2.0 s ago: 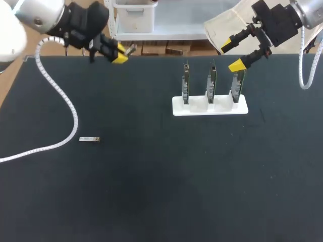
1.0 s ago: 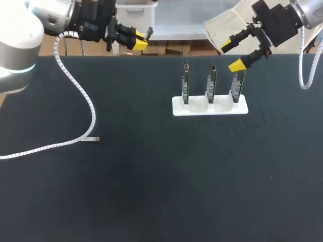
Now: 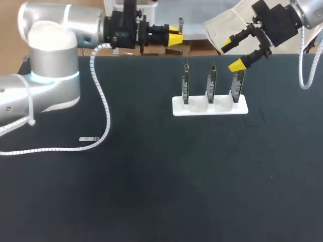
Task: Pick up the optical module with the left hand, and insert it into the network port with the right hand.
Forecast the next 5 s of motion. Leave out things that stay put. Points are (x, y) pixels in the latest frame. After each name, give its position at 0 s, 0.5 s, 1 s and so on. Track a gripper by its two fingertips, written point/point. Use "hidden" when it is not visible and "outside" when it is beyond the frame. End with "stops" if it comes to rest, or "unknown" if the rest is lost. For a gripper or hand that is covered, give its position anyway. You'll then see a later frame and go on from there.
small silver optical module: (181, 27) (194, 27) (206, 28) (210, 35) (213, 41) (215, 44) (216, 46) (218, 47) stops
robot's left gripper: (181, 34)/(182, 37) (197, 33)/(197, 35) (205, 36)/(206, 39) (208, 43)/(209, 46) (213, 48)/(213, 51) (215, 52)/(215, 55) (215, 53)/(215, 55) (217, 55)/(217, 57) stops

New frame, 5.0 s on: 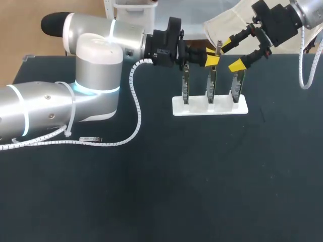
robot's left gripper: (217, 57)/(218, 60) (217, 57)/(218, 60) (217, 57)/(218, 60) (217, 57)/(218, 60) (217, 57)/(218, 60) (217, 57)/(218, 60) (217, 57)/(218, 60) (217, 57)/(218, 60) (217, 57)/(218, 60) (217, 56)/(218, 60) (216, 50)/(219, 67)
robot's right gripper: (230, 68)/(222, 51) (230, 59)/(225, 41) (230, 55)/(223, 36) (227, 55)/(221, 37) (223, 57)/(218, 39) (222, 56)/(216, 38) (219, 54)/(213, 36) (219, 54)/(213, 36) (217, 48)/(215, 42) stops

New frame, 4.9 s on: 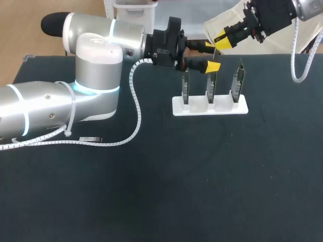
small silver optical module: (217, 49) (217, 49) (216, 49) (216, 49) (216, 49) (216, 49) (216, 49) (216, 50) (217, 53) (215, 56) (214, 58)
robot's left gripper: (216, 51)/(218, 66) (215, 49)/(218, 67) (210, 46)/(213, 64) (205, 50)/(208, 68) (206, 51)/(209, 70) (206, 54)/(209, 72) stops
robot's right gripper: (216, 45)/(215, 43) (216, 45)/(215, 42) (216, 44)/(215, 42) (216, 45)/(215, 42) (216, 45)/(215, 42) (216, 45)/(215, 42) (216, 45)/(215, 42) (216, 45)/(215, 42) (216, 50)/(215, 47) (214, 53)/(213, 50) (214, 54)/(213, 51)

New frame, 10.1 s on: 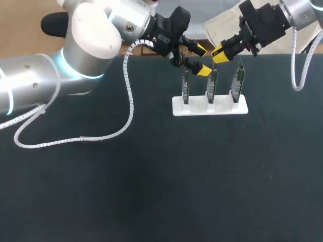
small silver optical module: (214, 63) (214, 62) (214, 62) (214, 62) (214, 62) (214, 62) (214, 62) (214, 63) (214, 65) (214, 68) (213, 70)
robot's right gripper: (214, 59)/(214, 56) (215, 61)/(213, 56) (221, 62)/(217, 44) (228, 59)/(224, 41) (226, 50)/(224, 43) (215, 46)/(215, 46) (213, 49)/(213, 49) (212, 52)/(212, 52) (212, 56)/(212, 56) (212, 60)/(212, 59) (211, 61)/(211, 61)

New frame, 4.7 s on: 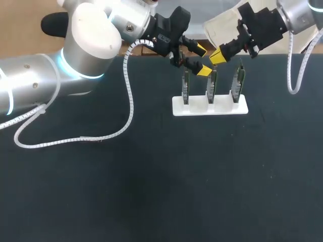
robot's right gripper: (212, 60)/(212, 60) (211, 62)/(211, 62) (211, 62)/(211, 62) (211, 63)/(211, 63) (210, 63)/(210, 63) (211, 55)/(211, 55) (226, 50)/(226, 50) (247, 54)/(247, 54) (260, 59)/(260, 59) (259, 59)/(258, 59) (257, 59)/(255, 56)

